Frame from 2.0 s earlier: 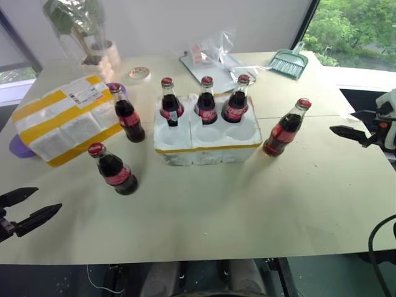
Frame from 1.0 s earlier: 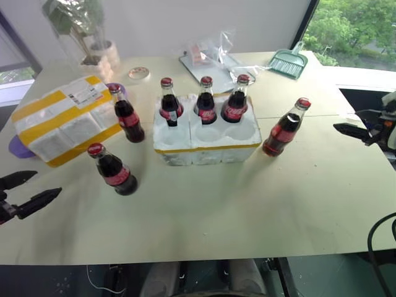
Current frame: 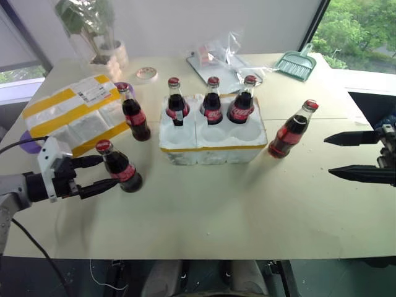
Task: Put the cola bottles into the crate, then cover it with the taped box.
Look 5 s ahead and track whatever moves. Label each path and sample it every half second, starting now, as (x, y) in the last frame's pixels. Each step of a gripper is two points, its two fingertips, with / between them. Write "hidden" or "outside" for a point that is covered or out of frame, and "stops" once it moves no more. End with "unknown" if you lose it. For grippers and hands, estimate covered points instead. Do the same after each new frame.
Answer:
glass cola bottle: (121, 168) (120, 168) (144, 143) (187, 100) (209, 96) (212, 109) (214, 122) (218, 125) (219, 125) stops
glass cola bottle: (134, 114) (133, 114) (133, 114) (134, 113) (134, 113) (135, 113) (135, 113) (138, 111) (139, 110) (141, 111) (130, 82)
white foam box with yellow tape: (77, 117) (75, 117) (75, 117) (74, 116) (75, 116) (76, 115) (77, 115) (80, 113) (81, 113) stops
left gripper: (106, 158)/(121, 180) (122, 160)/(137, 179) (150, 140)/(164, 157) (194, 102)/(206, 117) (207, 94)/(219, 112) (188, 94)/(199, 115) (168, 93)/(180, 118) (145, 99)/(161, 118) (142, 101)/(158, 115) (142, 105)/(158, 113) (139, 80)/(155, 93)
right gripper: (324, 140)/(328, 171) (318, 135)/(319, 164) (315, 136)/(313, 162) (312, 141)/(307, 166) (309, 143)/(301, 166) (300, 139)/(292, 162) (291, 135)/(282, 159) (286, 133)/(279, 157) (285, 132)/(278, 155) (285, 130)/(277, 153) (291, 132)/(282, 155)

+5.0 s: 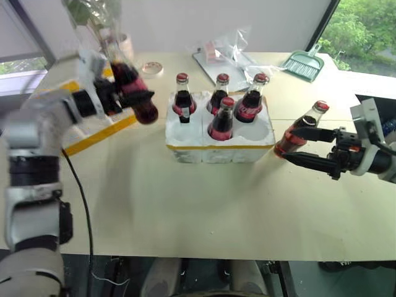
glass cola bottle: (222, 125) (220, 125) (222, 125) (218, 125) (217, 125) (216, 125) (215, 125) (213, 125) stops
glass cola bottle: (130, 82) (179, 92) (184, 113) (180, 126) (180, 126) (179, 126) (179, 126) (176, 126) stops
glass cola bottle: (299, 132) (297, 132) (299, 132) (296, 131) (294, 131) (293, 132) (292, 130) (303, 108) (289, 85) (252, 114) (245, 124)
white foam box with yellow tape: (84, 111) (80, 112) (82, 111) (79, 113) (78, 114) (78, 115) (78, 115) (74, 116) stops
left gripper: (139, 80)/(155, 93) (186, 90)/(199, 106) (190, 112)/(200, 131) (166, 97)/(176, 118) (148, 107)/(157, 132) (147, 128)/(157, 154) (149, 129)/(159, 157) (149, 129)/(159, 156) (148, 129)/(160, 156) (145, 126)/(158, 153) (133, 133)/(147, 158)
right gripper: (291, 132)/(282, 155) (293, 132)/(283, 156) (295, 132)/(283, 156) (307, 129)/(288, 145) (310, 132)/(292, 143) (301, 130)/(284, 137) (292, 124)/(272, 129) (295, 101)/(277, 104) (277, 79)/(259, 84) (243, 113)/(226, 124) (257, 101)/(236, 123)

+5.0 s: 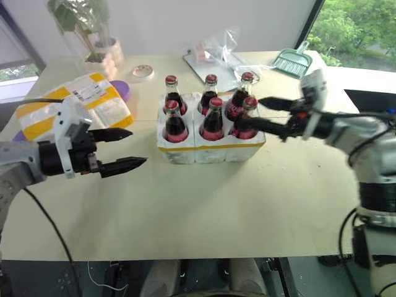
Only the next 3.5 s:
white foam box with yellow tape: (72, 116) (70, 118) (76, 115) (75, 112) (76, 106) (115, 95) (165, 99) (215, 102)
left gripper: (133, 133)/(147, 158) (32, 162)/(47, 168) (28, 149)/(35, 161) (35, 136)/(39, 146) (35, 127)/(38, 135) (62, 109)/(65, 116) (106, 104)/(108, 113) (150, 100)/(150, 110)
right gripper: (257, 101)/(236, 123) (291, 84)/(287, 108) (285, 80)/(279, 102) (291, 78)/(283, 99) (295, 85)/(285, 105) (301, 100)/(289, 118) (306, 106)/(292, 122) (311, 113)/(295, 126)

